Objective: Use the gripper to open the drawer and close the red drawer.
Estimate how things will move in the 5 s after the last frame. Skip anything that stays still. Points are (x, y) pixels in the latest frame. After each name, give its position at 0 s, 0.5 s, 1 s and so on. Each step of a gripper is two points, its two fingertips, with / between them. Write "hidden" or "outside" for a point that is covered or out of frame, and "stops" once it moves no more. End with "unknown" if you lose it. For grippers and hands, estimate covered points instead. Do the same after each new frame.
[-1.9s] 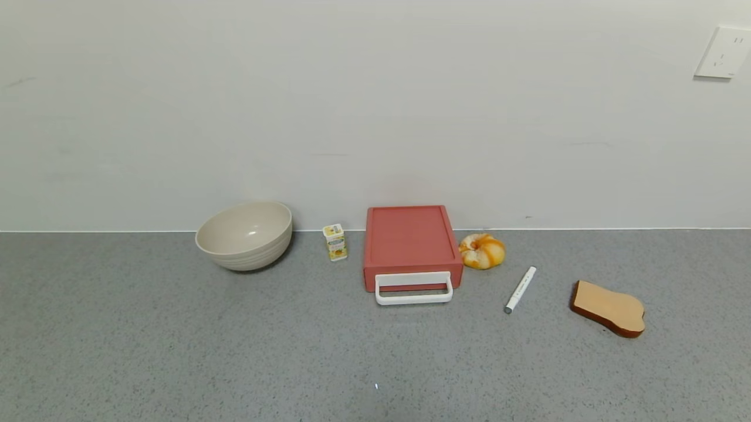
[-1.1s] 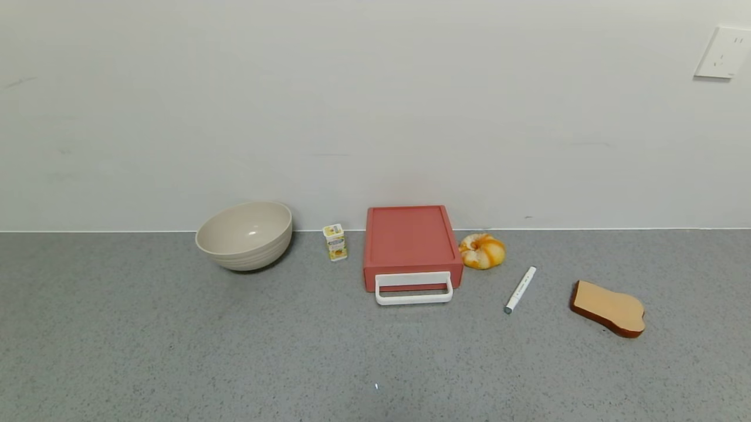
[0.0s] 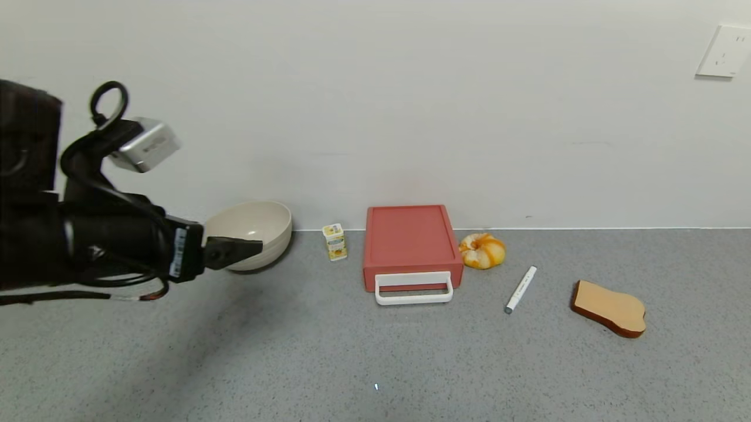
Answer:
robot's left gripper: (196, 234)/(257, 252) (301, 238)/(351, 261) (331, 268)/(372, 283) (357, 277)/(360, 277) (381, 271)/(385, 271) (413, 277)/(416, 277) (426, 290)/(428, 289) (429, 292)/(431, 292) stops

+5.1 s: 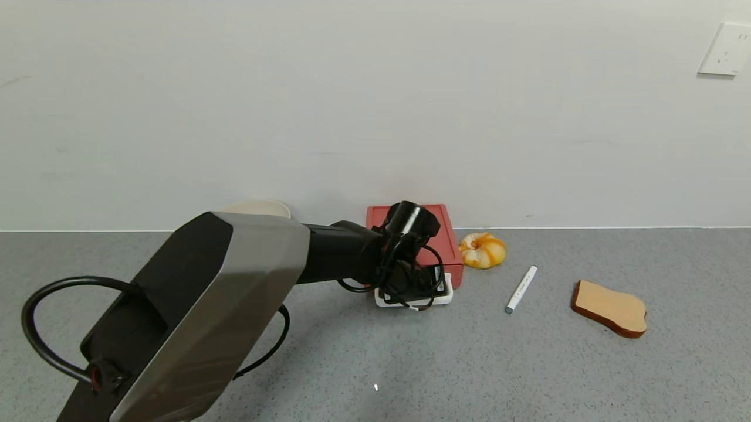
red drawer with white handle: (412, 256) (412, 262) (413, 269) (413, 277) (414, 289) (416, 300) (419, 311) (422, 328) stops
robot's left gripper: (430, 297)/(433, 297) (429, 310)/(432, 309) (427, 322)/(430, 322) (428, 334)/(431, 333) (428, 350)/(431, 350) (430, 365)/(433, 365) (437, 377)/(440, 377) (438, 396)/(442, 396) (439, 386)/(443, 386) (437, 371)/(440, 371) (426, 342)/(430, 343)

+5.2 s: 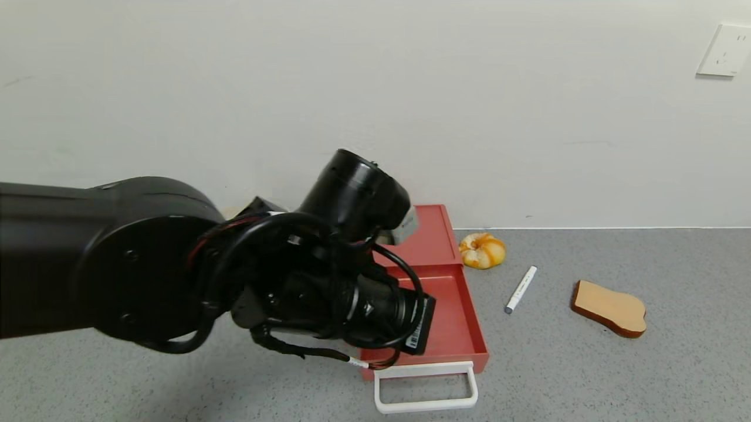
red drawer with white handle: (422, 331) (422, 331) (422, 331) (422, 331) (422, 331) (422, 331) (422, 331) (422, 331) (422, 330) (422, 327) (419, 314)
robot's left gripper: (419, 331)/(423, 332) (379, 298)/(382, 299) (347, 283)/(350, 284) (344, 281)/(347, 282) (355, 295)/(359, 296) (378, 333)/(382, 332) (399, 373)/(403, 372) (404, 393)/(408, 393) (403, 389)/(406, 389) (402, 374)/(406, 374) (400, 354)/(403, 354)

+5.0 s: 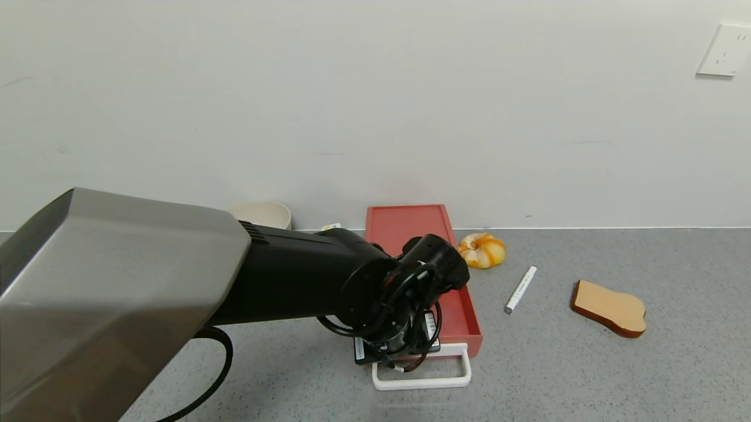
red drawer with white handle: (419, 314) (417, 304) (416, 294) (415, 283) (414, 272) (412, 262) (412, 256) stops
robot's left gripper: (400, 354)/(403, 354) (402, 340)/(405, 340) (402, 326)/(405, 326) (400, 313)/(403, 312) (398, 299)/(400, 298) (398, 288)/(401, 288) (398, 278)/(400, 278) (395, 278)/(397, 278) (385, 284)/(388, 284) (372, 277)/(375, 277) (349, 265)/(352, 266)

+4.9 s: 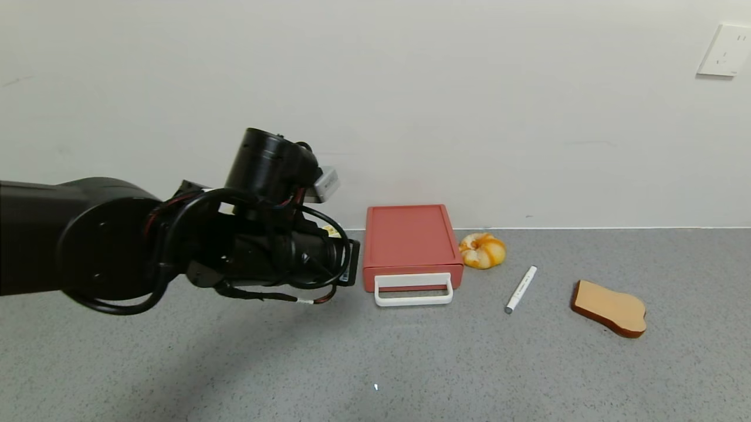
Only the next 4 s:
robot's left gripper: (354, 265)/(357, 266) (308, 265)/(336, 269) (273, 262)/(321, 270) (212, 274)/(273, 285) (79, 303)/(160, 323) outside outside outside outside

